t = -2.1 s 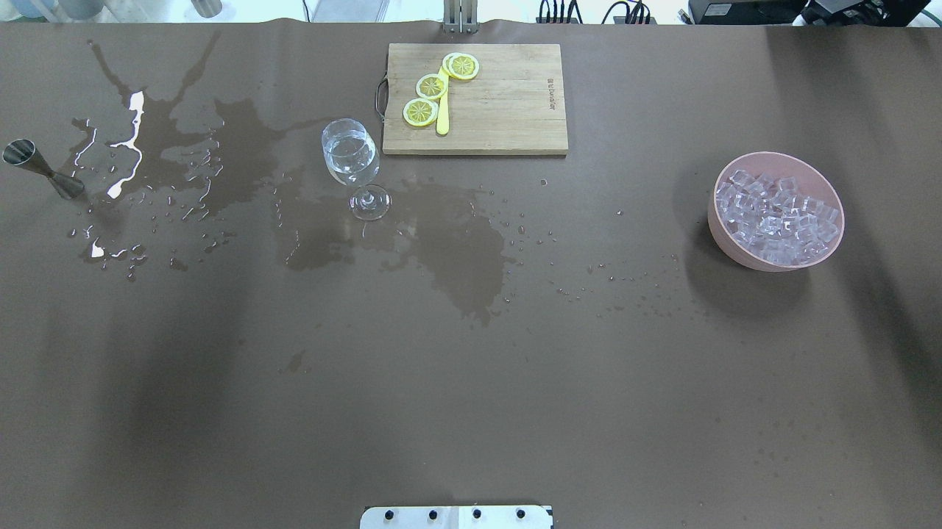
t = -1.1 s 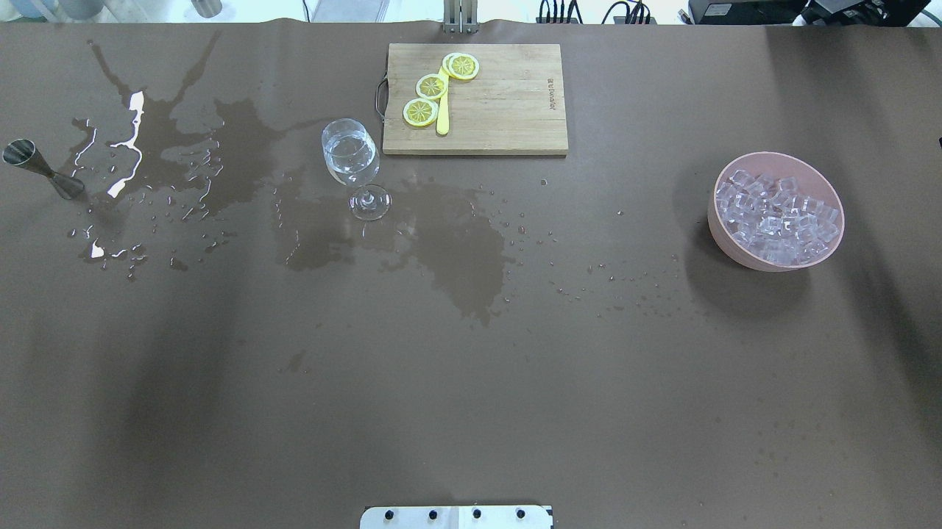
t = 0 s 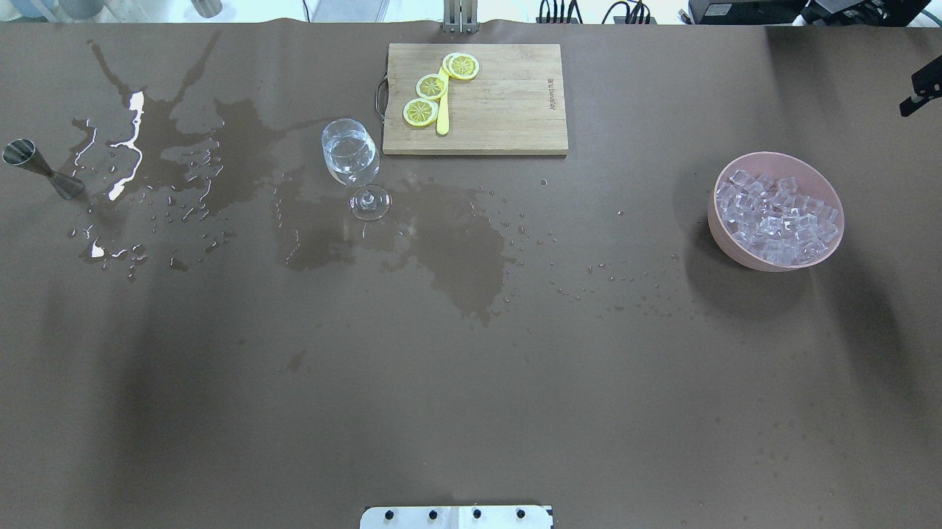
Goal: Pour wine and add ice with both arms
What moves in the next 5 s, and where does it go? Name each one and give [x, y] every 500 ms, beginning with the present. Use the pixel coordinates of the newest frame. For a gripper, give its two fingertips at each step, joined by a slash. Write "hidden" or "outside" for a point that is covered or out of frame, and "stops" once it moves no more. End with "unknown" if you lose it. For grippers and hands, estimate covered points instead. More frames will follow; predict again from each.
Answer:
robot's left gripper: outside outside outside outside outside outside/[1, 166] outside/[35, 176] outside/[41, 179] [3, 182]/[56, 178] [30, 184]/[82, 181] [39, 196]/[89, 194]
robot's right gripper: [900, 117]/outside [847, 120]/[904, 131] [782, 131]/[839, 141] [750, 160]/[805, 166] [751, 203]/[804, 209] [738, 226]/[784, 233] [742, 234]/[764, 237] [743, 235]/[771, 238] [749, 228]/[781, 233] stops

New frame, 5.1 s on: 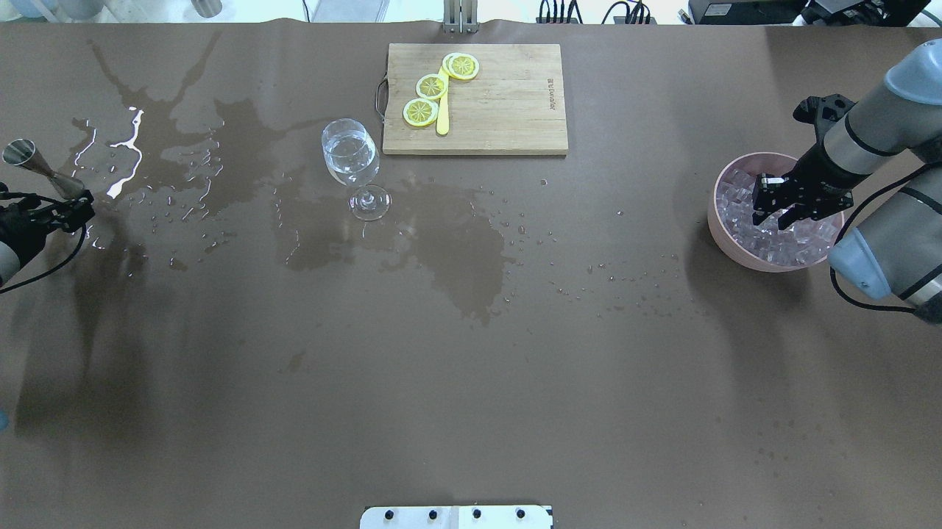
clear ice cube: [767, 222] [767, 222] [767, 221] [768, 212] [770, 203] [786, 172] [798, 143] [807, 118] [817, 99] [822, 90] [823, 79]
robot's left gripper: [38, 197]/[88, 194] [34, 194]/[84, 191] [32, 191]/[81, 189] [32, 179]/[79, 176] [28, 174]/[73, 172] [29, 164]/[72, 162] [32, 161]/[68, 159] [30, 159]/[65, 158] [33, 157]/[63, 156] [40, 154]/[61, 153] [43, 148]/[60, 148]
robot's right gripper: [752, 225]/[776, 229] [755, 226]/[774, 229] [753, 224]/[766, 227] [747, 219]/[761, 222] [755, 200]/[769, 203] [771, 171]/[785, 175] [788, 142]/[802, 146] [790, 119]/[804, 124] [798, 101]/[814, 104] [801, 86]/[817, 89] [804, 81]/[821, 84]

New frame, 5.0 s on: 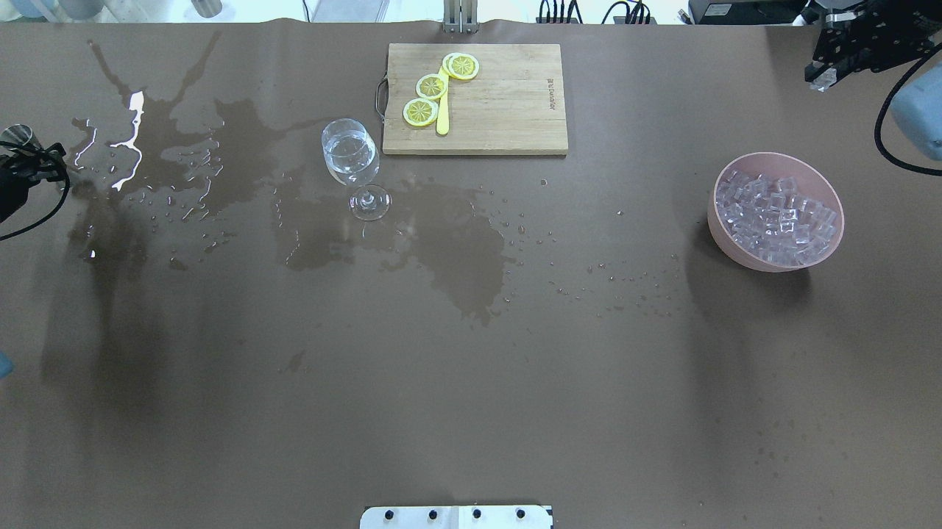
steel jigger: [41, 154] [36, 148] [31, 135] [31, 110] [64, 81] [98, 53] [133, 50] [193, 82] [243, 106] [245, 110] [247, 115]
robot's left gripper: [43, 149]/[60, 148] [42, 141]/[56, 141] [44, 133]/[56, 132] [49, 105]/[61, 104] [72, 72]/[86, 72] [114, 50]/[130, 50] [144, 48]/[161, 49] [213, 92]/[229, 96] [246, 103]/[262, 108] [225, 105]/[241, 111] [224, 105]/[241, 112]

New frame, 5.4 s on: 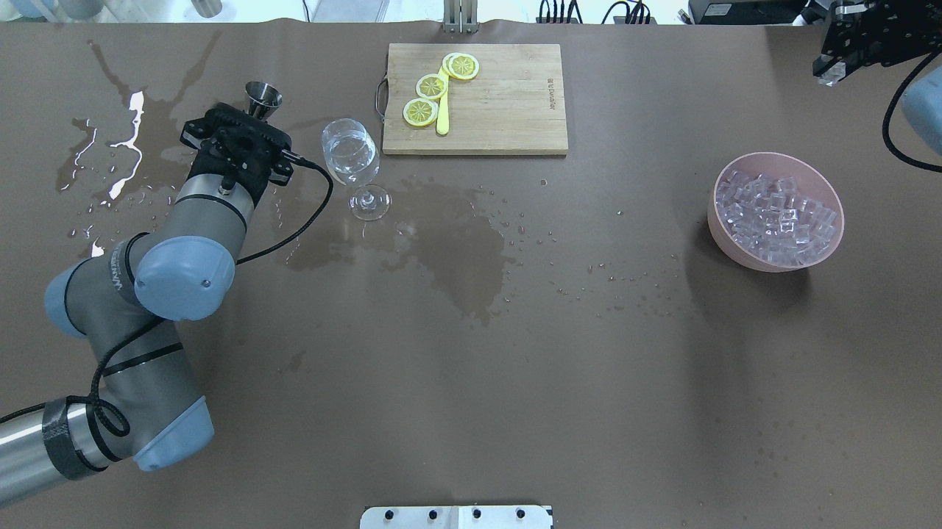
steel jigger: [249, 119] [266, 124] [277, 122] [274, 119] [270, 115] [265, 110] [268, 109] [272, 108] [275, 107] [277, 128] [269, 131]
robot's left gripper: [245, 115]/[261, 123] [270, 125]/[283, 133] [275, 119]/[288, 127] [268, 111]/[281, 120] [263, 109]/[276, 118] [257, 103]/[268, 113] [253, 98]/[264, 109] [263, 92]/[274, 104] [267, 99]/[277, 110] [270, 122]/[281, 133] [264, 123]/[274, 134]

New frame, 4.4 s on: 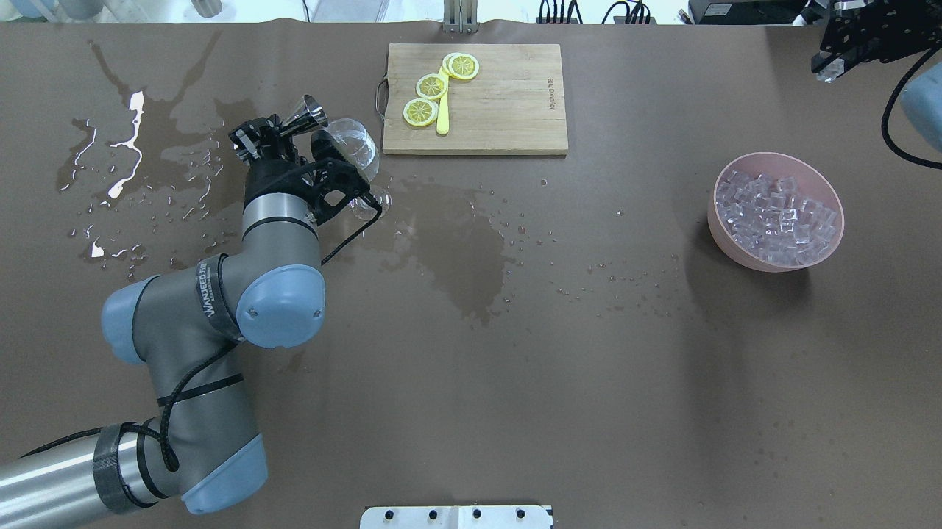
steel jigger: [278, 128] [270, 130] [273, 131] [277, 131] [278, 130] [278, 129] [267, 118] [256, 107] [237, 96] [175, 89] [114, 83]
clear ice cube: [830, 69] [830, 69] [829, 68] [829, 67] [828, 67] [827, 66] [822, 62] [816, 59] [805, 55] [749, 37] [661, 32]
robot's left gripper: [271, 120]/[281, 131] [264, 124]/[275, 134] [265, 122]/[274, 133] [268, 121]/[277, 133] [269, 120]/[278, 132] [271, 118]/[280, 130] [279, 109]/[288, 121] [266, 98]/[277, 109] [229, 90]/[242, 100] [175, 85]/[189, 94] [111, 86]/[125, 92]
robot's right gripper: [810, 72]/[827, 75] [810, 71]/[827, 75] [810, 70]/[827, 74] [809, 70]/[826, 73] [808, 69]/[825, 73] [807, 69]/[824, 72] [807, 68]/[824, 71] [805, 66]/[822, 70] [787, 58]/[804, 61] [735, 41]/[753, 43] [643, 36]/[661, 37]

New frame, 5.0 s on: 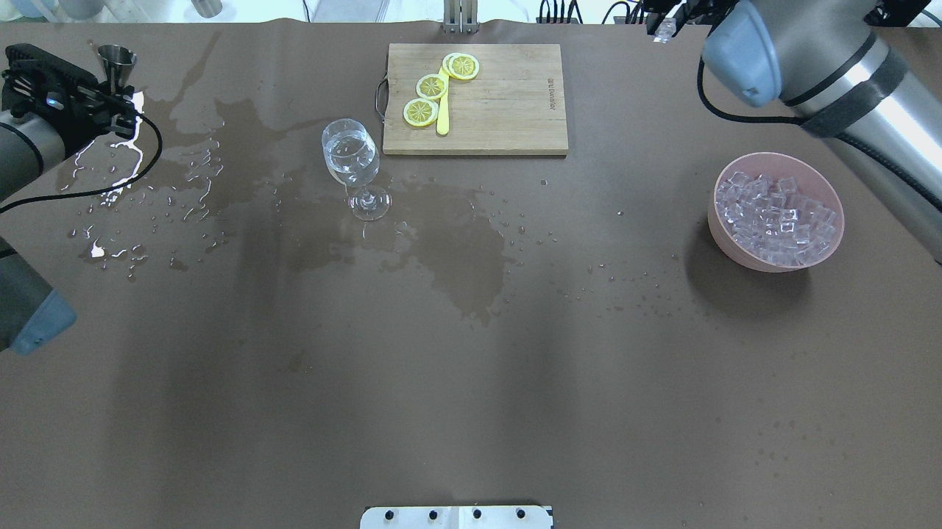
steel jigger: [116, 82] [63, 97] [13, 110] hidden hidden hidden [4, 157] [11, 153] [7, 159] [6, 167] [10, 171]
clear ice cube: [664, 31] [583, 54] [508, 76] hidden hidden hidden hidden hidden hidden hidden hidden
robot's left gripper: [114, 85]/[128, 92] [38, 106]/[51, 111] outside/[11, 119] outside outside outside outside [10, 142]/[22, 143] [1, 145]/[14, 146] [3, 156]/[15, 157] [11, 164]/[23, 164]
robot's right gripper: [648, 35]/[665, 37] [531, 63]/[549, 62] [465, 106]/[483, 104] [395, 141]/[414, 138] [355, 130]/[373, 128] [349, 124]/[366, 122] [340, 129]/[357, 127] [336, 131]/[353, 129] [324, 131]/[359, 126] [347, 117]/[409, 108] [464, 85]/[522, 78]

